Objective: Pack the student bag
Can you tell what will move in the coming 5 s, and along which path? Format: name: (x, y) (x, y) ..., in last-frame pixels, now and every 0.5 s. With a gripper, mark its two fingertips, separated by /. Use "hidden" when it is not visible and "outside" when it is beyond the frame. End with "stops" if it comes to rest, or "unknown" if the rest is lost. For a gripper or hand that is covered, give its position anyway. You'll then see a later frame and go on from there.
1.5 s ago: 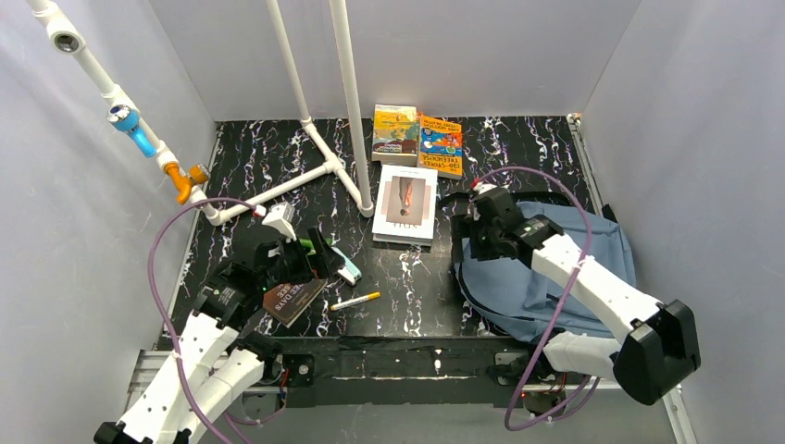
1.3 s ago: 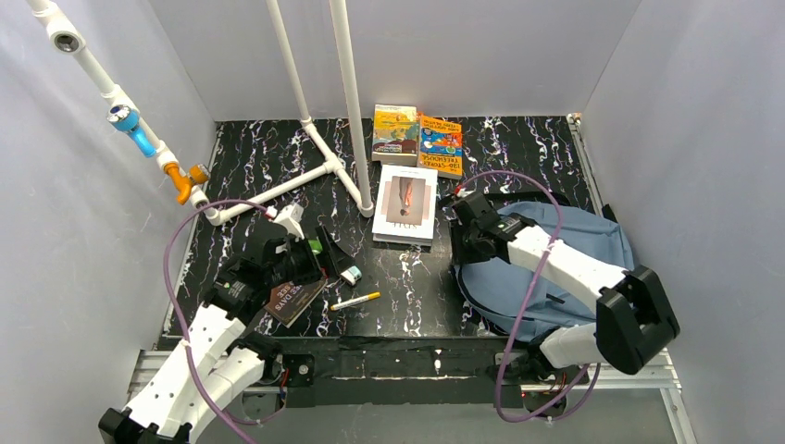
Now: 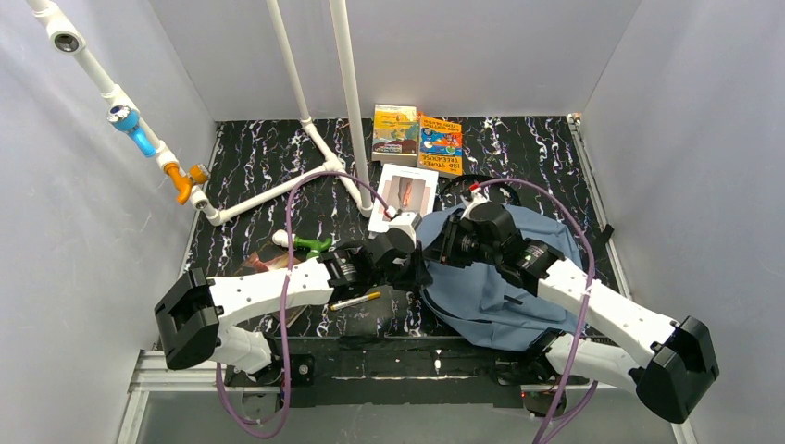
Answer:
blue backpack: (500, 277) (490, 280) (489, 280) (489, 280) (488, 280) stops
robot's left gripper: (429, 277)/(430, 277) (413, 286)/(414, 286) (413, 287)/(413, 287) (414, 287)/(414, 288) (414, 288)/(414, 288) (414, 289)/(414, 289) (398, 284)/(421, 288) (401, 245)/(415, 249) (412, 254)/(412, 254) (403, 259)/(412, 260) (405, 226)/(428, 226)
robot's right gripper: (422, 253)/(428, 254) (478, 206)/(504, 215) (474, 224)/(482, 227) (465, 222)/(473, 225) (462, 223)/(475, 227) (463, 230)/(472, 229) (463, 229)/(463, 229) (458, 231)/(458, 231) (420, 234)/(420, 234) (425, 258)/(425, 258) (430, 269)/(430, 269)

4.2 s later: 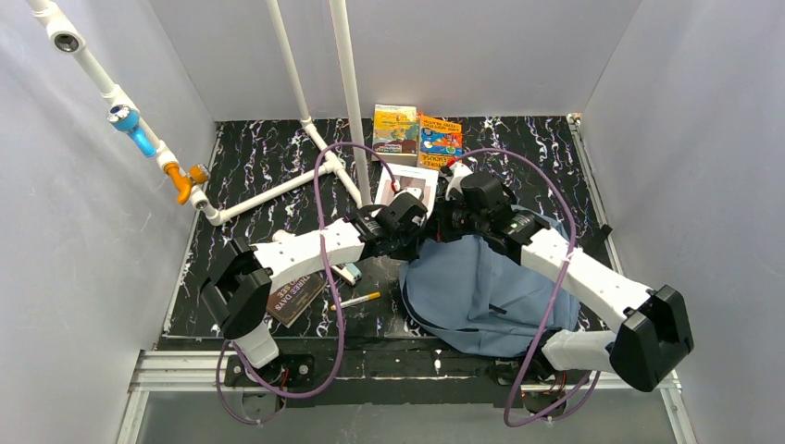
blue backpack: (488, 282) (485, 282) (482, 282) (482, 284) (481, 287) (481, 287) (480, 287) (479, 287) (455, 280) (446, 269) (446, 269)
robot's left gripper: (416, 253)/(416, 253) (388, 255)/(411, 258) (414, 228)/(436, 228) (439, 231)/(439, 231) (436, 231)/(436, 231) (405, 229)/(434, 234) (384, 289)/(410, 293) (386, 275)/(386, 275) (358, 250)/(358, 250) (348, 243)/(348, 243) (360, 249)/(360, 249)
robot's right gripper: (420, 232)/(420, 232) (424, 260)/(424, 260) (432, 268)/(432, 268) (428, 267)/(428, 267) (406, 348)/(406, 348) (411, 323)/(411, 323) (406, 323)/(406, 323) (396, 322)/(396, 322) (420, 320)/(420, 320) (458, 314)/(458, 314) (420, 308)/(451, 290)

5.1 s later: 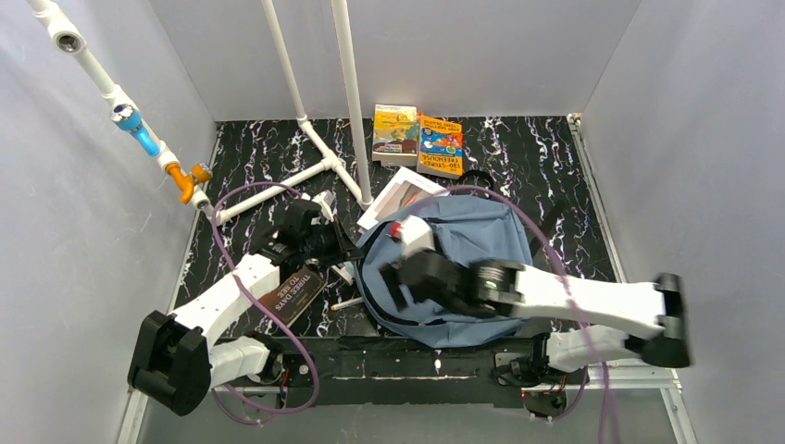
blue backpack: (446, 270) (446, 272) (446, 274) (445, 276) (445, 276) (448, 274) (465, 267) (510, 255) (509, 259) stops
robot's left gripper: (361, 254)/(361, 254) (360, 258)/(360, 258) (360, 260)/(360, 260) (356, 270)/(356, 270) (356, 271)/(356, 271) (356, 273)/(356, 273) (382, 272)/(382, 272) (432, 255)/(435, 255) (361, 258)/(394, 259) (274, 305)/(309, 288) (267, 313)/(290, 286)
robot's right gripper: (387, 285)/(417, 266) (357, 293)/(381, 278) (361, 301)/(387, 282) (362, 299)/(377, 289) (360, 302)/(373, 293) (377, 293)/(377, 293) (434, 250)/(434, 250) (483, 241)/(483, 241) (468, 260)/(469, 260) (445, 275)/(450, 273) (417, 283)/(433, 275)

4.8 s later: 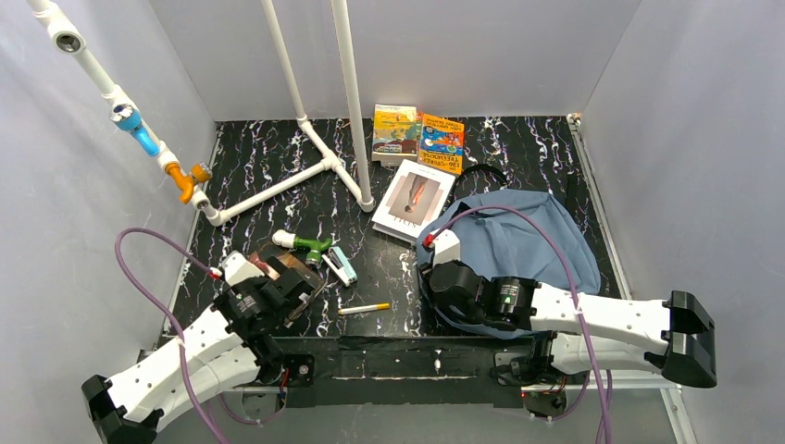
robot's left gripper: (265, 311)/(293, 285) (265, 307)/(293, 281) (247, 296)/(274, 268) (257, 313)/(270, 287) (263, 289)/(263, 289) (261, 274)/(261, 274) (264, 276)/(264, 276) (269, 275)/(270, 274) (266, 304)/(282, 271) (284, 318)/(292, 296) (291, 313)/(296, 296)
robot's right gripper: (423, 285)/(437, 277) (406, 284)/(431, 270) (335, 296)/(353, 280) (335, 301)/(352, 286) (334, 299)/(351, 282) (329, 315)/(339, 284) (302, 317)/(309, 284) (296, 291)/(300, 280) (310, 324)/(317, 291) (313, 317)/(323, 285) (303, 289)/(311, 277)

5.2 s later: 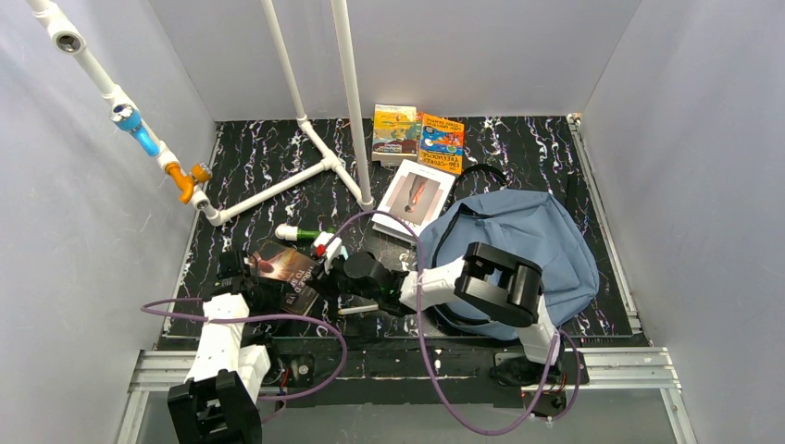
dark brown paperback book: (285, 277) (284, 276) (285, 271) (287, 266) (287, 265) (285, 266) (283, 266) (283, 263) (282, 259) stops
robot's left gripper: (291, 313)/(296, 296) (292, 310)/(295, 301) (290, 299)/(290, 299) (288, 292)/(288, 292) (288, 290)/(288, 290) (287, 289)/(287, 289) (286, 308)/(294, 285) (295, 308)/(300, 291) (300, 298)/(300, 297) (294, 290)/(294, 290) (292, 286)/(292, 286)
robot's right gripper: (305, 283)/(311, 274) (311, 284)/(311, 284) (311, 288)/(311, 288) (312, 316)/(318, 288) (310, 306)/(314, 278) (318, 305)/(322, 277) (310, 287)/(313, 275) (306, 272)/(306, 272) (309, 271)/(309, 271) (308, 276)/(309, 275) (309, 300)/(316, 273)

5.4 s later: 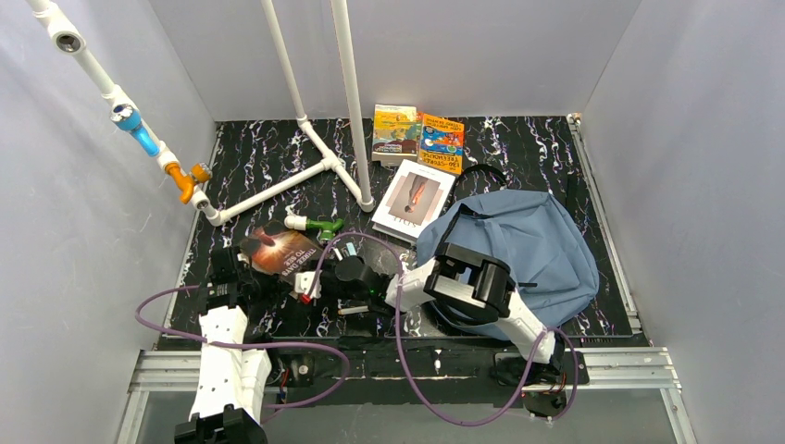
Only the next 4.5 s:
robot's left gripper: (292, 286)/(292, 286) (284, 293)/(291, 274) (272, 299)/(287, 266) (255, 292)/(277, 264) (281, 280)/(282, 280) (281, 280)/(281, 280) (280, 284)/(283, 278) (285, 289)/(287, 285) (286, 284)/(288, 280) (284, 270)/(284, 269)
robot's right gripper: (301, 294)/(303, 268) (305, 275)/(305, 275) (309, 267)/(313, 258) (285, 259)/(300, 245) (302, 259)/(318, 248) (286, 251)/(307, 236) (290, 248)/(311, 234) (297, 248)/(311, 242) (304, 254)/(317, 249) (304, 269)/(324, 255)

